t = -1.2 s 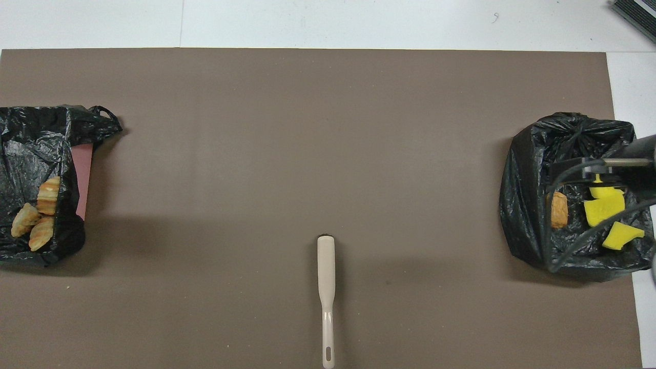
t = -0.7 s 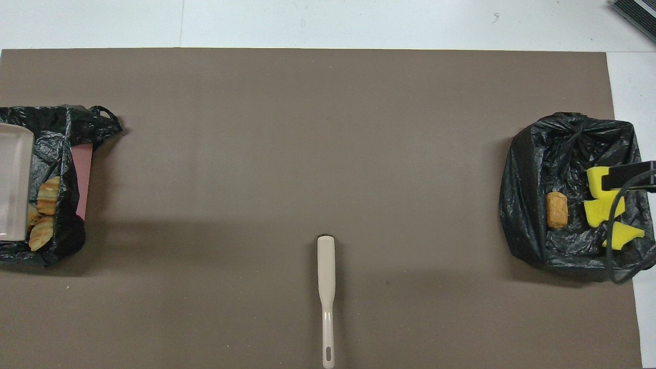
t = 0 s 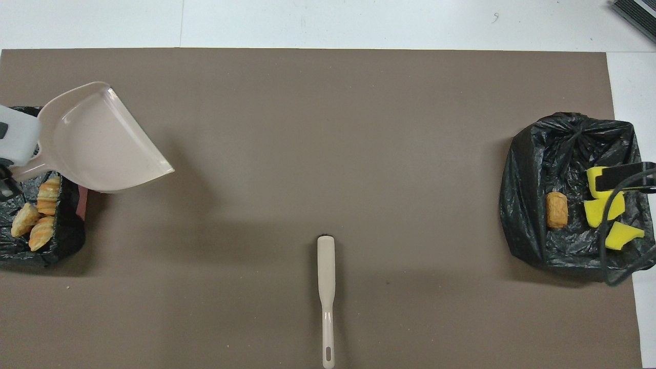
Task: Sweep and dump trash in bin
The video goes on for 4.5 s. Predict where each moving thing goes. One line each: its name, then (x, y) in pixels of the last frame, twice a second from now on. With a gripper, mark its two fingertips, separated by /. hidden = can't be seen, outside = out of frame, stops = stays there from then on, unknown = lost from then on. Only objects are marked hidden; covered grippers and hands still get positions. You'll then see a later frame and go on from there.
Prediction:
beige dustpan: (94, 145) (169, 142) (232, 135) (283, 133) (301, 132) (315, 139) stops
robot's left gripper: (13, 190)/(2, 176) (125, 201)/(110, 193) (211, 204)/(195, 199) (279, 194)/(265, 193) (308, 185)/(295, 186) (329, 178)/(294, 183) (272, 149)/(231, 159) (181, 134)/(136, 139) (114, 145)/(62, 144) (72, 171)/(15, 169)

